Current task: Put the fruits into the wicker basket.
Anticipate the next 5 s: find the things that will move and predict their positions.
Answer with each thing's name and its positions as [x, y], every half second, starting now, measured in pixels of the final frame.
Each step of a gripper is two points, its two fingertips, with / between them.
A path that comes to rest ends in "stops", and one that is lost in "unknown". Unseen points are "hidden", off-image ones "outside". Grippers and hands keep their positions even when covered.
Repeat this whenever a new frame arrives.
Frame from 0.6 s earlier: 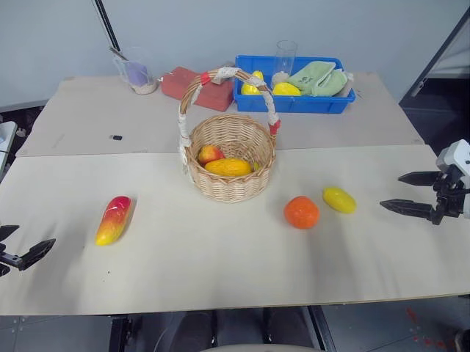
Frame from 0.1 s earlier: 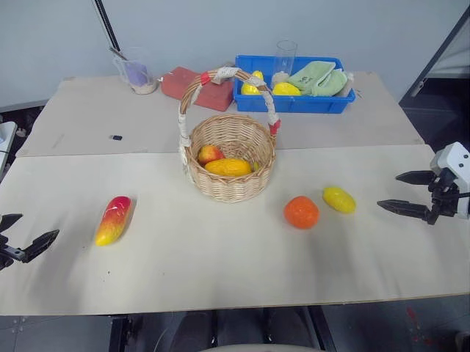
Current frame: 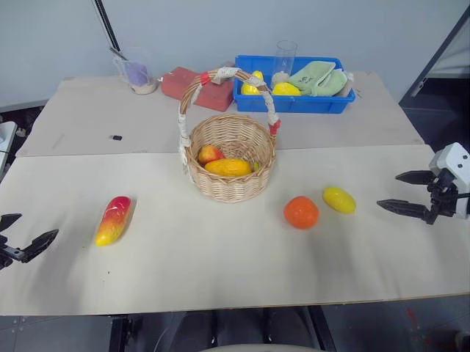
red and yellow mango: [114, 220] [114, 220] [114, 220] [143, 198] [214, 149] [229, 145] stops
orange: [302, 213] [302, 213] [302, 213] [302, 213] [302, 213] [302, 213] [302, 213] [295, 210] [272, 191] [245, 155] [246, 158]
left gripper: [22, 214]/[59, 230] [57, 214]/[89, 223] [91, 213]/[120, 217] [132, 193]/[157, 197] [203, 142]/[227, 159] [229, 130]/[251, 160] [221, 183]/[228, 225] [207, 197]/[210, 242] [191, 183]/[202, 225] [181, 171]/[199, 209] [206, 190]/[214, 235]
right gripper: [394, 177]/[376, 202] [357, 166]/[346, 198] [319, 155]/[316, 194] [306, 150]/[304, 192] [314, 146]/[309, 188] [327, 158]/[316, 195] [314, 190]/[302, 219] [300, 197]/[289, 224] [279, 173]/[266, 200] [253, 126]/[232, 154] [336, 175]/[316, 199]

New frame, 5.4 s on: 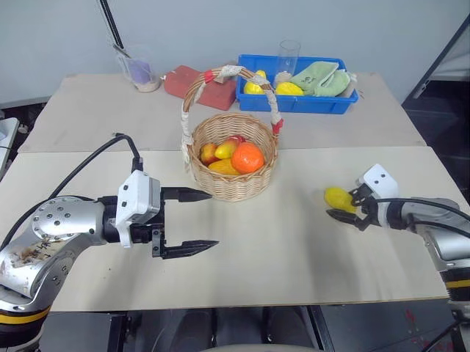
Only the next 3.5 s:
red and yellow mango: [229, 147] [229, 147] [229, 147] [230, 147] [231, 147] [231, 147] [232, 144] [311, 128]
orange: [246, 158] [246, 158] [246, 158] [246, 158] [246, 158] [246, 158] [226, 145] [288, 120]
small yellow oval fruit: [341, 200] [330, 199] [231, 134] [212, 148] [205, 153] [205, 153] [201, 141] hidden
wicker basket: [231, 149] [231, 149] [231, 149] [231, 149] [231, 149] [231, 149] [226, 143] [307, 124]
orange-yellow papaya: [229, 167] [229, 167] [229, 167] [229, 167] [229, 167] [229, 167] [221, 163] [294, 142]
left gripper: [213, 196]/[219, 242] [207, 191]/[217, 235] [177, 172]/[198, 207] [178, 161]/[200, 196] [183, 158]/[206, 194] [195, 159]/[215, 198] [199, 160]/[219, 199] [208, 153]/[228, 191]
right gripper: [342, 195]/[325, 210] [333, 195]/[322, 208] [236, 131]/[223, 148] [242, 131]/[227, 160] [265, 134]/[247, 162] [273, 117]/[250, 131] [264, 120]/[257, 122] [347, 111]/[342, 113]

